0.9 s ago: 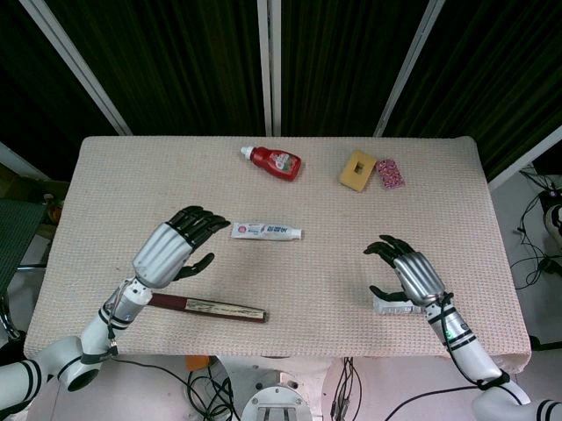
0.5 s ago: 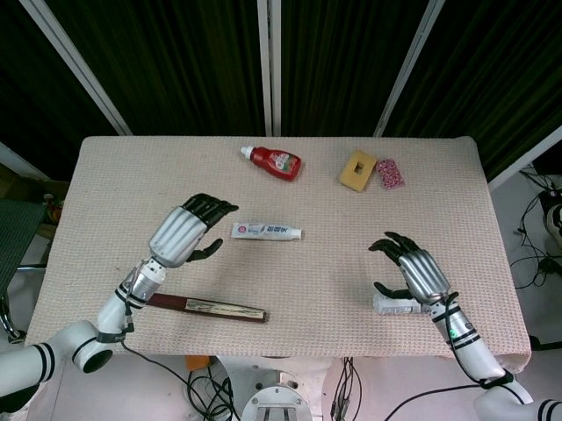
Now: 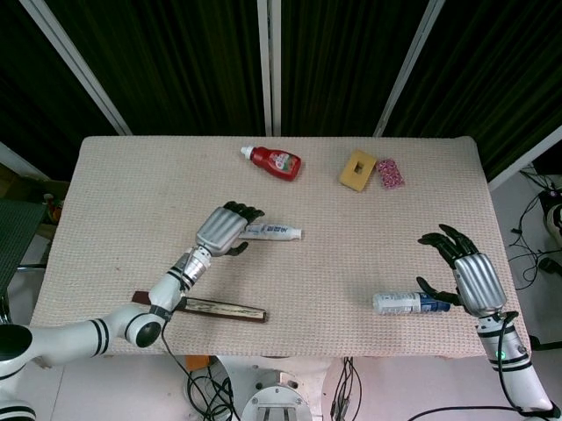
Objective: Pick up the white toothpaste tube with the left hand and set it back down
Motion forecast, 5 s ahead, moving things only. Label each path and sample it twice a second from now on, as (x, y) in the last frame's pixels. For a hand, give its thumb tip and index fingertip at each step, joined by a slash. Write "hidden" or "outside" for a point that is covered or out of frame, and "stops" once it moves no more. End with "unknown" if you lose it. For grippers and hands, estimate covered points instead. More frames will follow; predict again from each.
white toothpaste tube: (266, 232) (266, 232) (265, 230) (265, 229) (278, 236) (291, 255) (296, 264) (298, 265) stops
left robot hand: (247, 243)/(264, 213) (260, 242)/(273, 216) (264, 239)/(275, 217) (265, 237)/(273, 217) (274, 244)/(281, 226) (287, 262)/(295, 243) (293, 271)/(303, 253) (294, 273)/(305, 255) (294, 275)/(304, 255) (292, 276)/(299, 256) (292, 279)/(299, 258)
right robot hand: (418, 278)/(418, 241) (414, 278)/(414, 242) (413, 279)/(413, 243) (412, 280)/(411, 244) (395, 270)/(389, 234) (360, 262)/(349, 232) (342, 263)/(331, 238) (335, 265)/(329, 245) (335, 263)/(331, 247) (338, 262)/(334, 249) (335, 259)/(335, 252)

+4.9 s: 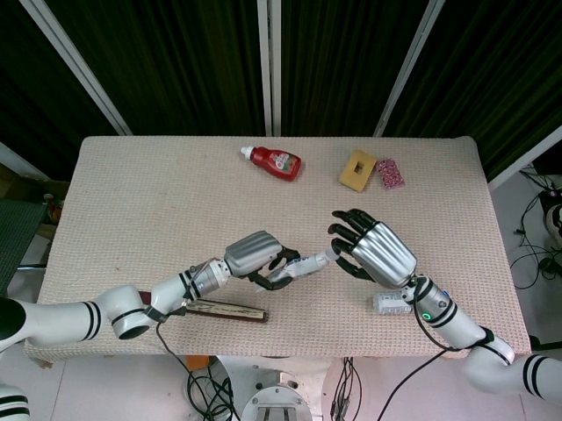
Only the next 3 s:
white toothpaste tube: (299, 268) (295, 271) (290, 271) (279, 255) (262, 224) (256, 223) (256, 224)
left robot hand: (292, 279)/(299, 258) (292, 280)/(299, 260) (291, 279)/(298, 259) (280, 263)/(285, 244) (256, 232)/(262, 214) (238, 225)/(252, 208) (151, 210)/(150, 175)
right robot hand: (336, 260)/(336, 252) (330, 257)/(330, 251) (329, 252)/(328, 248) (357, 241)/(350, 237) (397, 241)/(387, 226) (413, 244)/(403, 226) (448, 250)/(449, 207)

